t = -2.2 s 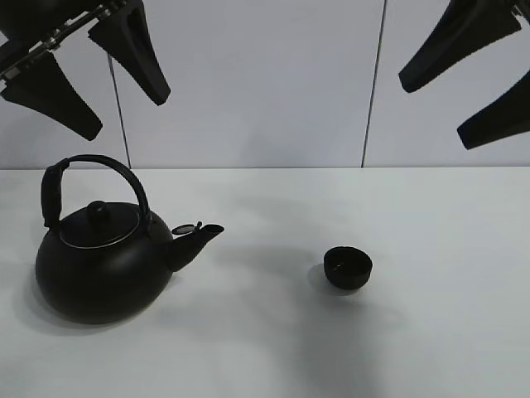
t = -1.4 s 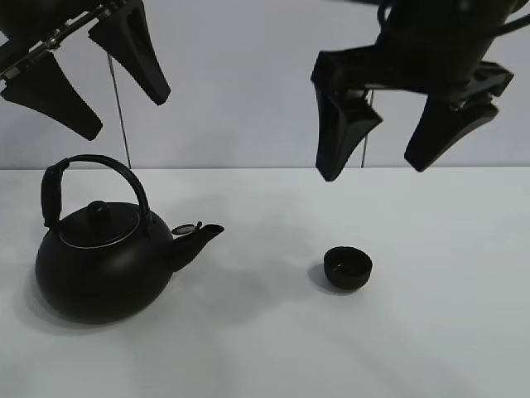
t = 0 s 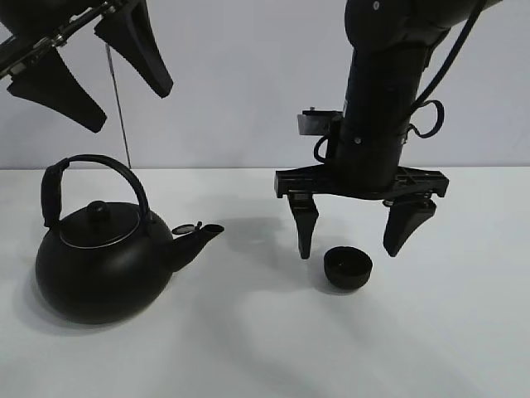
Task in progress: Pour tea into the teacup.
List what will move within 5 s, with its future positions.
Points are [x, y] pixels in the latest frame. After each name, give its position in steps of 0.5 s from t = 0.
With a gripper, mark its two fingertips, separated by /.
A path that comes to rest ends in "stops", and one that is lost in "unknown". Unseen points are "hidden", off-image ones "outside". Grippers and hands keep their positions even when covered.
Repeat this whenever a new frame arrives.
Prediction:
small black teacup: [348, 268] [349, 268] [350, 268] [346, 260] [320, 228] [266, 235] [268, 256] [262, 264] [261, 267] stops
right gripper: [305, 258]/[391, 255] [312, 266]/[386, 263] [319, 274]/[380, 271] [320, 272]/[372, 270] [293, 240]/[345, 237] [240, 251]/[291, 241] [244, 273]/[294, 262] [238, 281]/[286, 269] [237, 283]/[285, 272] [235, 283]/[287, 270] [229, 277]/[294, 261]

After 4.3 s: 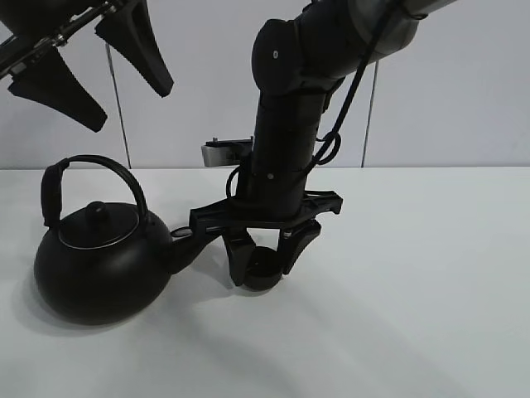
left gripper: [101, 127]/[167, 92] [101, 127]/[167, 92] [101, 127]/[167, 92] [101, 127]/[167, 92] [101, 127]/[167, 92] [101, 127]/[167, 92] [101, 127]/[167, 92] [102, 124]/[169, 89] [98, 104]/[145, 74] [78, 85]/[91, 61] [60, 68]/[48, 49]
right gripper: [237, 285]/[285, 274] [231, 279]/[292, 264] [241, 256]/[306, 244] [275, 184]/[343, 183] [361, 141]/[436, 153] [423, 133]/[504, 152] [437, 130]/[520, 151] [436, 129]/[519, 150] [436, 127]/[518, 146] [434, 124]/[515, 142] [432, 121]/[512, 138]

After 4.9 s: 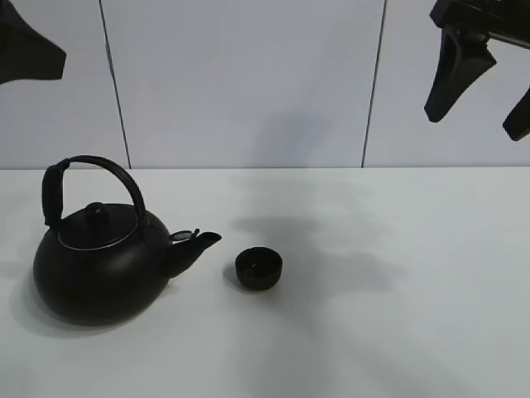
black teapot: [108, 254] [108, 254] [108, 254] [108, 254] [108, 254] [108, 254] [108, 254] [108, 253] [104, 247] [106, 245] [127, 217]
left gripper: [64, 70]/[50, 51] [50, 61]/[41, 43] [46, 86]/[44, 66] [56, 164]/[65, 136] [61, 213]/[70, 188] [60, 216]/[63, 201] [62, 217]/[73, 196] [63, 218]/[80, 192] [63, 221]/[67, 190] [68, 212]/[72, 184] [91, 182]/[90, 154]
right gripper: [432, 121]/[513, 138] [432, 121]/[512, 138] [432, 121]/[512, 138] [432, 121]/[512, 138] [432, 121]/[511, 138] [430, 120]/[509, 137] [429, 118]/[507, 136] [427, 116]/[505, 135] [426, 115]/[504, 133] [425, 113]/[502, 132] [423, 112]/[501, 131]

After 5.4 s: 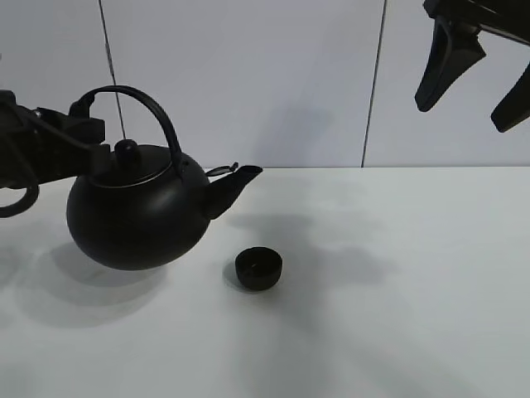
black teapot: [144, 195] [154, 195] [164, 194] [167, 200] [162, 210] [157, 213] [153, 235] [150, 234] [147, 233] stops
left gripper: [110, 158]/[105, 130] [130, 157]/[115, 131] [150, 155]/[125, 131] [158, 162]/[131, 135] [154, 178]/[131, 142] [152, 181]/[127, 146] [150, 209]/[129, 166] [148, 211]/[128, 165] [147, 213]/[127, 164] stops

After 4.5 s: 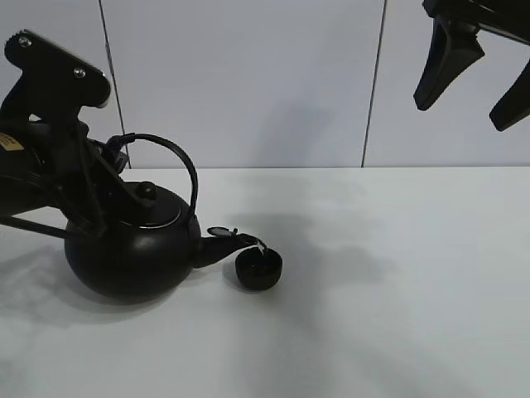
black teapot: [143, 232] [143, 233] [143, 233] [155, 212] [135, 226] [123, 239] [122, 244] [124, 246] [121, 250] [119, 251] [116, 252]
left gripper: [145, 215]/[126, 163] [145, 216]/[126, 164] [145, 216]/[127, 164] [153, 185]/[124, 149] [123, 195]/[95, 165] [102, 206]/[81, 179] [95, 210]/[81, 185] [95, 212]/[83, 186] [90, 216]/[80, 190] [83, 227]/[77, 200] [73, 242]/[73, 214]

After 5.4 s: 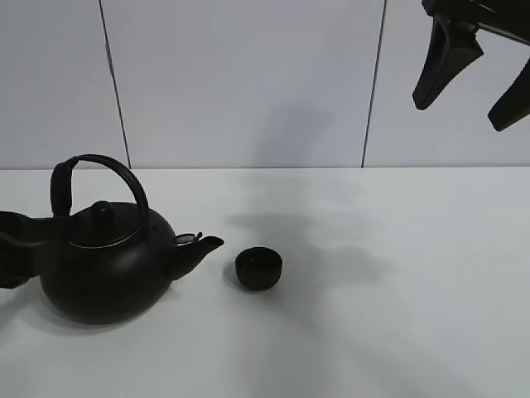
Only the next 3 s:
left gripper: [65, 254]/[70, 226] [57, 148]/[85, 128] [55, 61]/[104, 46] [95, 75]/[147, 49] [154, 100]/[213, 63] [157, 101]/[222, 58] [155, 105]/[221, 62]

